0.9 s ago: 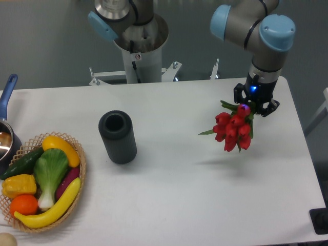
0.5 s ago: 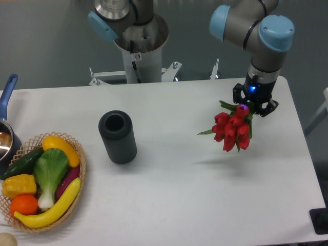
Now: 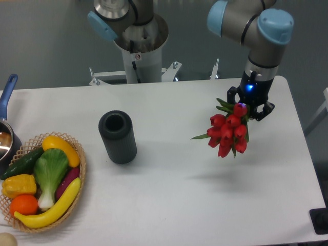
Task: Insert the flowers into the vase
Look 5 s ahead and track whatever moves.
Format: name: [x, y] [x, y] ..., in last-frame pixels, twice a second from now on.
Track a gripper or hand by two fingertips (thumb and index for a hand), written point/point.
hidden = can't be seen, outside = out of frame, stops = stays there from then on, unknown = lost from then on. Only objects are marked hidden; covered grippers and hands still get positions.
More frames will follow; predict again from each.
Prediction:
red tulip bouquet: [228, 128] [225, 120] [219, 101] [208, 81] [183, 70] [152, 66] [127, 71] [119, 84] [116, 98] [116, 104] [114, 113]
gripper: [242, 122]/[241, 122] [231, 129]/[230, 129] [214, 126]/[213, 125] [199, 113]/[197, 112] [171, 109]/[170, 108] [138, 100]/[137, 99] [109, 101]/[108, 99] [103, 113]/[102, 111] [102, 122]/[101, 119] [107, 130]/[104, 126] [115, 135]/[102, 117]

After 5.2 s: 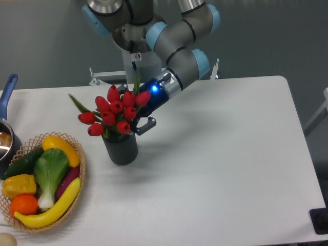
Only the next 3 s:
red tulip bouquet: [113, 116] [114, 114] [116, 112] [119, 110] [119, 110] [121, 123] [123, 133]
dark gray cylindrical vase: [119, 138] [119, 138] [119, 138] [119, 138] [119, 138] [121, 154] [123, 166]
human hand: outside outside outside [86, 229]/[72, 221] [122, 180]/[102, 164] [132, 180]/[106, 161] [137, 184]/[107, 163]
gripper: [118, 136]/[102, 115] [123, 136]/[103, 111] [126, 132]/[106, 108] [136, 132]/[116, 110] [142, 125]/[120, 104] [175, 102]/[150, 90] [225, 94]/[199, 86]

